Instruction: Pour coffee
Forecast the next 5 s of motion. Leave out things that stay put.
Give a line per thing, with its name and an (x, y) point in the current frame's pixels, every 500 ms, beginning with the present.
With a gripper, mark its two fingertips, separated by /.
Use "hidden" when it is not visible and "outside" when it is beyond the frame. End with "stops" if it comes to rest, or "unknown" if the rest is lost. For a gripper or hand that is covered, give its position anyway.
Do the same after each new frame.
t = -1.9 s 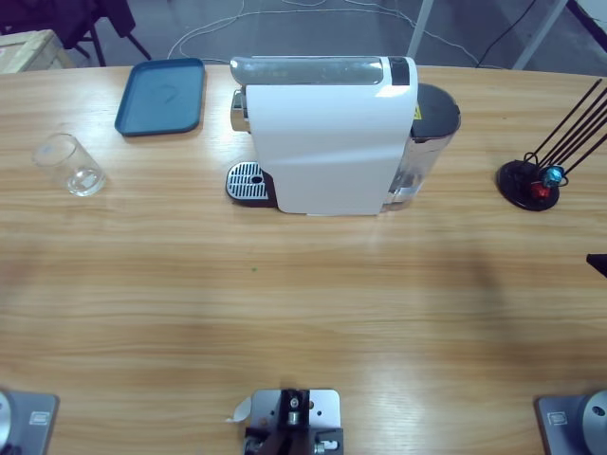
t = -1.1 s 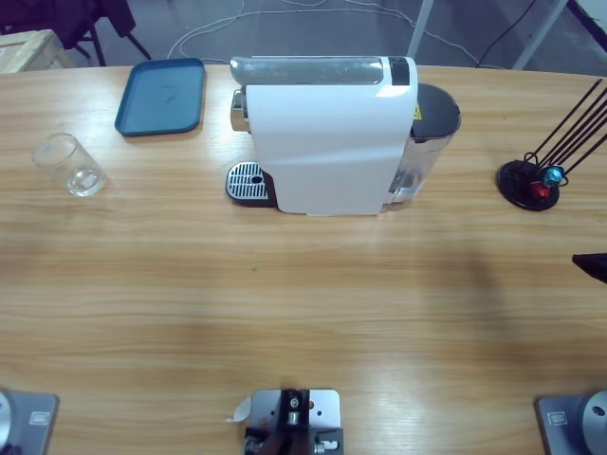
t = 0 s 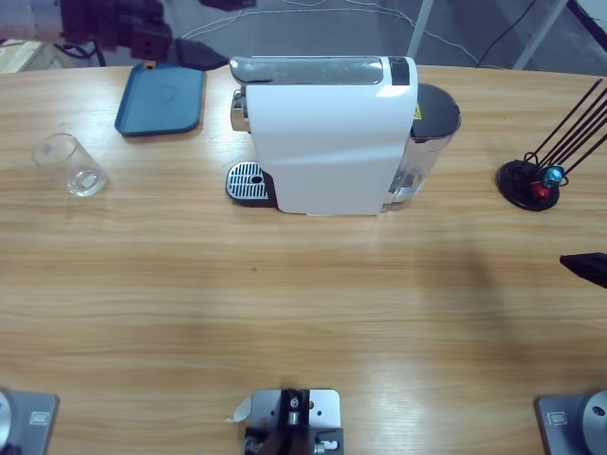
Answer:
silver coffee machine lid: (306, 70) (306, 70) (309, 59) (343, 24) (377, 21) stops
left gripper: (230, 61)/(257, 3) (244, 69)/(256, 35) (252, 51)/(254, 32) outside outside (171, 100)/(128, 28) (161, 143)/(112, 74) (151, 186)/(97, 120) (169, 180)/(114, 114) stops
right gripper: (560, 259)/(605, 202) (560, 259)/(605, 202) (558, 258)/(605, 201) (550, 247)/(605, 190) (554, 202)/(605, 158) (569, 167)/(602, 140) (552, 172)/(581, 154) (536, 176)/(560, 168) (543, 178)/(558, 169) (538, 176)/(555, 170) (546, 170)/(561, 163)

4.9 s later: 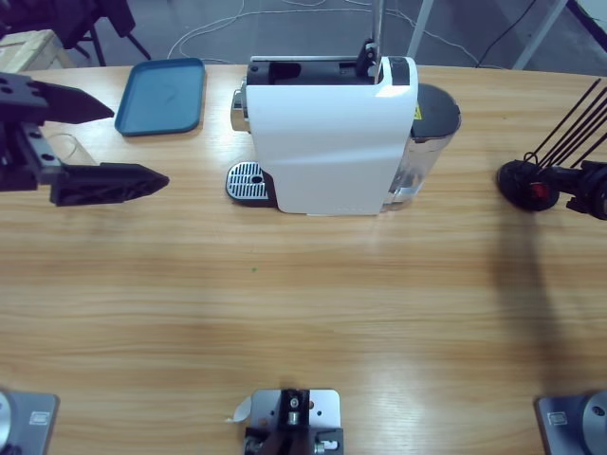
blue coffee capsule: (552, 176) (588, 143) hidden (331, 72) (287, 49) (263, 51) (275, 63) hidden hidden hidden hidden
silver coffee machine lid: (377, 21) (377, 21) (377, 21) (377, 21) (377, 21) (377, 21) (377, 21) (377, 21) (377, 21) (372, 21) (341, 42)
left gripper: (170, 180)/(115, 114) (171, 177)/(116, 111) (175, 180)/(119, 114) (141, 209)/(86, 144) (125, 213)/(68, 151) (125, 205)/(67, 147) (127, 205)/(70, 148) (127, 203)/(69, 149) (126, 206)/(69, 152) (131, 214)/(74, 160) (141, 222)/(85, 168)
right gripper: (538, 175)/(553, 170) (578, 149)/(592, 136) outside (321, 90)/(337, 57) (287, 74)/(293, 42) (268, 78)/(269, 47) (278, 88)/(280, 57) (223, 42)/(278, 19) (360, 17)/(420, 0) outside outside

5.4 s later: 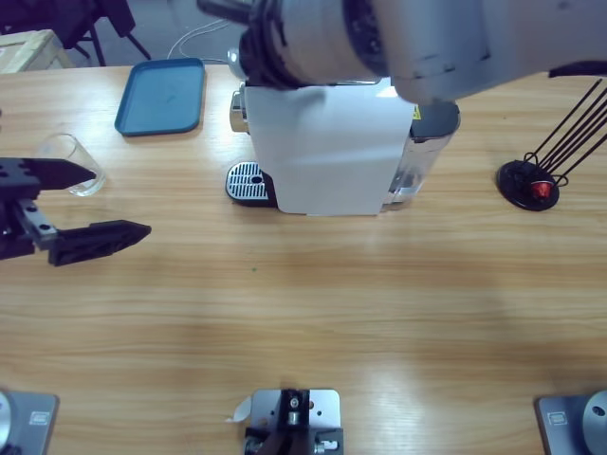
clear glass cup: (69, 165) (69, 165) (69, 165) (70, 165) (71, 165) (73, 166) (106, 152) (146, 136) (204, 155) (236, 159) (238, 165)
left gripper: (152, 228)/(97, 175) (107, 184)/(44, 148) (75, 167)/(14, 147) (84, 172)/(30, 155) (100, 166)/(48, 147) (103, 164)/(58, 148) (134, 160)/(97, 134) (173, 155)/(143, 117) (226, 173)/(206, 139) (256, 177)/(238, 142) (238, 169)/(216, 131)
right gripper: (275, 68)/(289, 49) (290, 61)/(316, 41) (355, 117)/(417, 81) (385, 166)/(466, 120) (375, 173)/(454, 128) (370, 177)/(446, 133) (437, 192)/(512, 145) (523, 210)/(597, 160) (542, 233)/(605, 180) (544, 232)/(605, 179) (559, 226)/(605, 173)

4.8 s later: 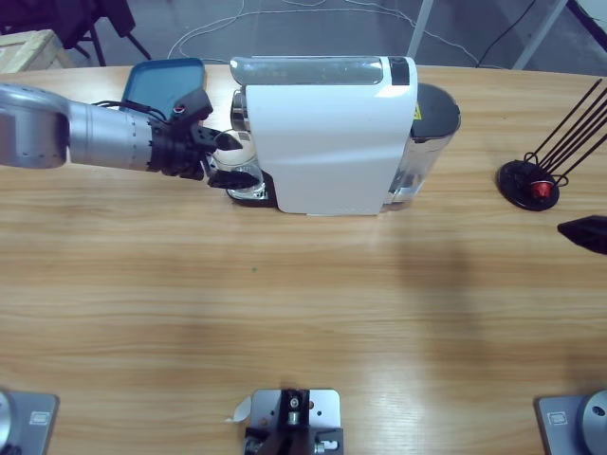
left gripper: (260, 181)/(243, 146) (206, 152)/(176, 108) (140, 213)/(100, 165) (144, 210)/(103, 162) (147, 206)/(106, 160) (151, 208)/(109, 162) stops
right gripper: (557, 227)/(605, 174) (561, 224)/(605, 171) outside outside (396, 41)/(401, 33) (398, 58)/(403, 50) (395, 63)/(400, 55) (397, 46)/(402, 39) (403, 11)/(409, 5) (399, 23)/(404, 17) (383, 25)/(389, 18)

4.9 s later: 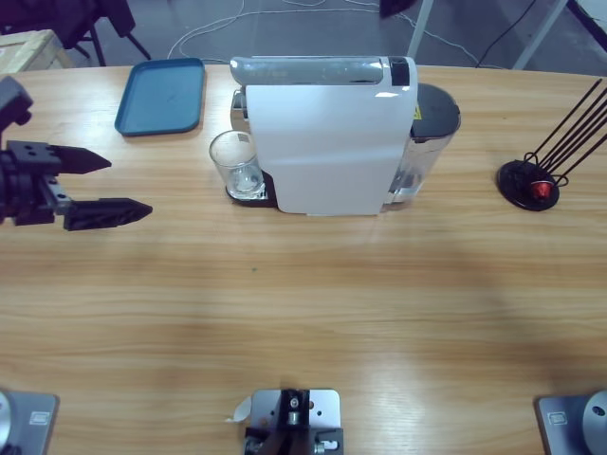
left gripper: (153, 209)/(112, 164) (151, 209)/(110, 165) (147, 212)/(105, 166) (137, 213)/(96, 165) (137, 213)/(96, 165) (137, 213)/(96, 165) (138, 210)/(97, 161) (138, 206)/(96, 156) (184, 165)/(141, 114) (250, 157)/(217, 115) (260, 165)/(231, 123)
right gripper: (381, 18)/(387, 11) (391, 52)/(399, 42) (434, 137)/(464, 111) (495, 249)/(552, 206) (485, 251)/(541, 207) (495, 258)/(545, 207) stops

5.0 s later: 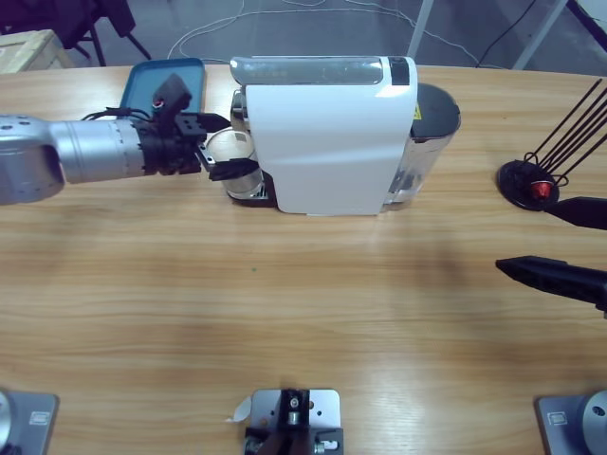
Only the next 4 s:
clear glass cup: (235, 164) (197, 155) (101, 41) (134, 55) (142, 67) (147, 78) stops
left gripper: (260, 165)/(231, 123) (221, 147)/(193, 118) (122, 16)/(92, 9) (158, 34)/(127, 22) (165, 50)/(135, 36) (172, 64)/(137, 45) (147, 48)/(102, 28) (107, 128)/(69, 94) (109, 300)/(90, 234)

